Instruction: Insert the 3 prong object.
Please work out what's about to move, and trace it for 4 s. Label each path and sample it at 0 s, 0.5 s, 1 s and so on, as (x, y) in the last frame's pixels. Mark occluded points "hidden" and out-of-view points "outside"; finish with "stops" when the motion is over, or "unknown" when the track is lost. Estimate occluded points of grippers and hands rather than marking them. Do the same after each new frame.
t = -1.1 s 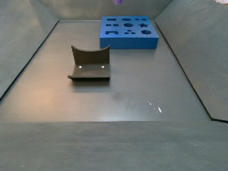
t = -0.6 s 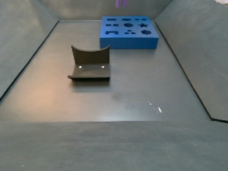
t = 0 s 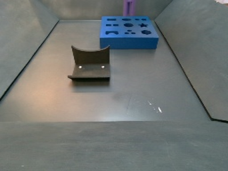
purple three-prong peg: (129, 7) (129, 13) (130, 16) (131, 16) (132, 16) (131, 16) (131, 16) (131, 16) (133, 16)

